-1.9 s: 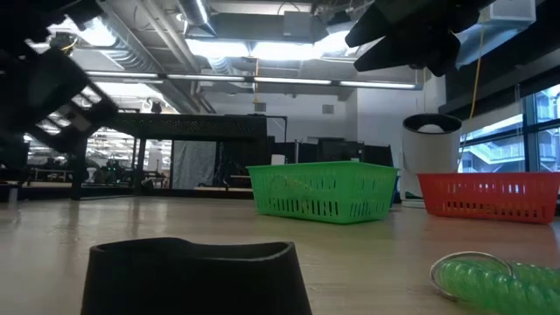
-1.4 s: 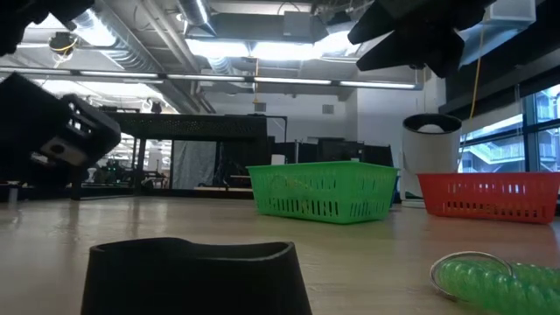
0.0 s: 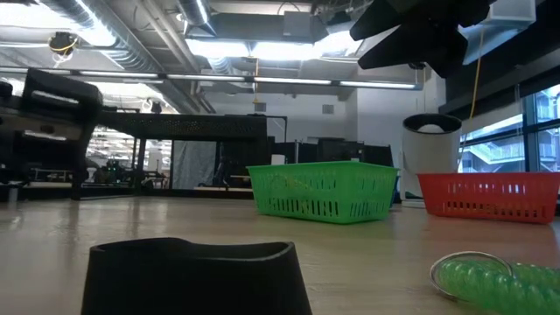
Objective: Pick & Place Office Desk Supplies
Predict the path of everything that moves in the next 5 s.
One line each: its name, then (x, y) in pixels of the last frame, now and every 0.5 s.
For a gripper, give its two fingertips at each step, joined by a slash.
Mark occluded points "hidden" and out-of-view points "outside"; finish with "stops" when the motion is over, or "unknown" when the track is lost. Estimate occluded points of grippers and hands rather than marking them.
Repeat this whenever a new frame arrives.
small black clip: hidden hidden hidden (287, 38) (286, 32) (287, 25) (286, 25) (292, 44) (324, 122) (326, 149) (321, 167)
robot's left gripper: outside outside outside (289, 32)/(289, 32) (288, 49)/(288, 49) (297, 23)/(297, 23) (296, 26)/(296, 25) (295, 28)/(296, 24) (292, 21)/(296, 11) (285, 20)/(290, 11) (284, 21)/(289, 13)
robot's right gripper: (354, 37)/(361, 64) (353, 34)/(360, 62) outside/(339, 24) outside/(313, 24) (294, 10)/(303, 39) (289, 15)/(297, 44) (291, 22)/(294, 35) (293, 31)/(294, 32) (341, 126)/(341, 126) (328, 159)/(329, 160) (324, 158)/(330, 162)

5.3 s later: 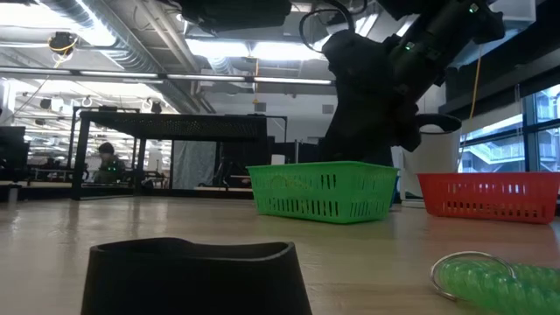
green coil keychain: (499, 282) (499, 282) (499, 282) (499, 282) (499, 282) (499, 282) (503, 265) (505, 258) (443, 155) (333, 5) (312, 3)
robot's left gripper: (284, 22)/(289, 13) (281, 32)/(285, 26) (280, 33)/(285, 28) (280, 34)/(284, 29) (281, 33)/(284, 28) (280, 16)/(278, 6) (278, 10)/(275, 2) (278, 11)/(275, 2) (277, 16)/(276, 10) (264, 19)/(268, 17) (254, 9)/(260, 10)
robot's right gripper: (323, 157)/(334, 166) (324, 148)/(334, 161) (285, 95)/(291, 115) outside/(305, 27) (394, 13)/(371, 78) (468, 205)/(422, 222) outside/(461, 268) (518, 296)/(472, 278) (430, 227)/(426, 226) outside outside

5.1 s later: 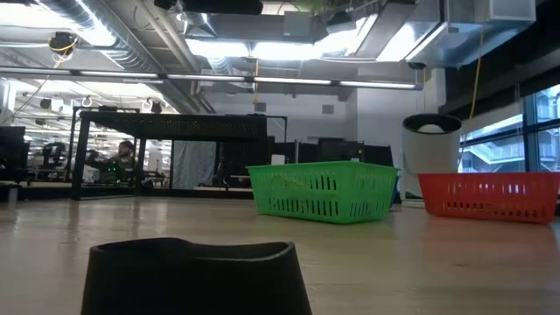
green coil keychain: (308, 3) (339, 144) hidden hidden hidden hidden hidden hidden hidden hidden hidden
black tape dispenser: (195, 280) (195, 280) (195, 280) (195, 280) (195, 280) (195, 280) (195, 280) (167, 278) (76, 272) (46, 268) (85, 214)
robot's left gripper: (253, 9)/(260, 10) (251, 11)/(257, 12) (252, 18)/(258, 21) (252, 20)/(259, 22) (272, 16)/(274, 8) outside (236, 101)/(133, 37) (254, 232)/(152, 251) (205, 282)/(61, 313) (101, 313)/outside (58, 309)/(57, 310)
robot's right gripper: outside (336, 138)/(339, 138) (357, 168)/(359, 167) (352, 171)/(364, 167) (352, 152)/(362, 151) (364, 93)/(369, 96) (386, 66)/(392, 75) (402, 47)/(407, 59) (396, 44)/(402, 55) stops

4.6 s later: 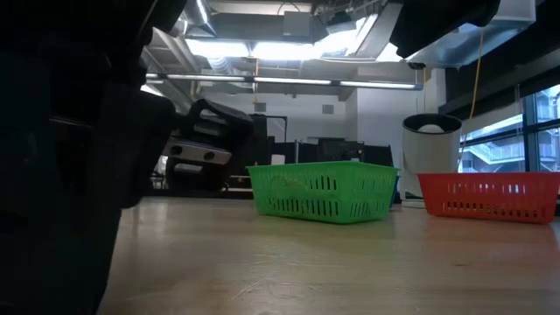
black tape dispenser: (44, 267) (95, 201) (146, 136) hidden (278, 3) (286, 49) (298, 124) (306, 154) (305, 146) (306, 160) (310, 182)
robot's left gripper: outside (64, 305)/(64, 305) (192, 190)/(192, 190) outside outside (294, 37)/(295, 37) (301, 140)/(301, 140) (303, 140)/(305, 142) (301, 112)/(309, 121) (302, 141)/(307, 149) (285, 132)/(289, 134)
robot's right gripper: (396, 44)/(402, 55) (396, 44)/(402, 55) (399, 45)/(404, 56) (407, 40)/(411, 52) outside outside outside outside outside outside outside

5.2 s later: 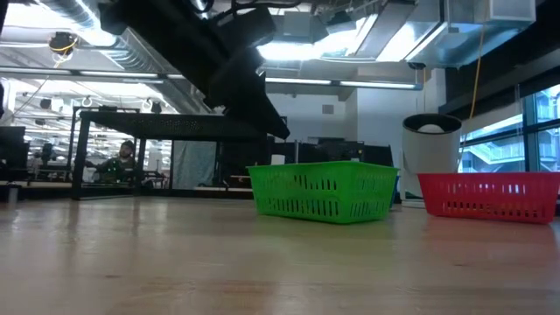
green plastic basket: (323, 191) (323, 191) (323, 191) (323, 191) (317, 192) (297, 189) (286, 190) (260, 135) (216, 110) (167, 95) (137, 88)
robot's left gripper: (280, 133)/(285, 135) (284, 95)/(288, 91) (327, 97)/(337, 86) (361, 167)/(377, 171) (346, 187)/(353, 195) (293, 179)/(293, 179) (278, 178)/(277, 178) (251, 122)/(251, 122) (203, 33)/(203, 33) (135, 50)/(135, 50) (114, 83)/(113, 83)
robot's right gripper: outside outside outside/(381, 3) (421, 51)/(418, 51) (422, 58)/(420, 58) (422, 59)/(420, 58) (423, 59)/(420, 59) (432, 61)/(426, 64) (426, 52)/(420, 57) (402, 63)/(402, 67) (395, 67)/(396, 70)

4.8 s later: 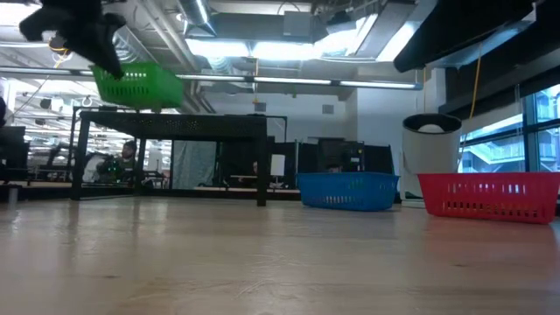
green plastic basket: (138, 86) (136, 91) (134, 97) stops
robot's left gripper: (121, 74)/(120, 74) (115, 84)/(115, 85) (122, 88)/(121, 89) (125, 85)/(123, 88) (133, 61)/(132, 63) (170, 19)/(170, 13) (217, 38)/(209, 27) (230, 76)/(219, 70) (205, 30)/(187, 11) (186, 11)/outside (183, 10)/outside
robot's right gripper: (398, 65)/(398, 69) (393, 68)/(394, 71) (393, 68)/(394, 71) (398, 72)/(398, 76) (398, 71)/(398, 75) (370, 64)/(374, 71) (392, 87)/(397, 92) (409, 98)/(409, 99) (377, 124)/(379, 124) (338, 153)/(345, 154) (336, 186)/(346, 184)

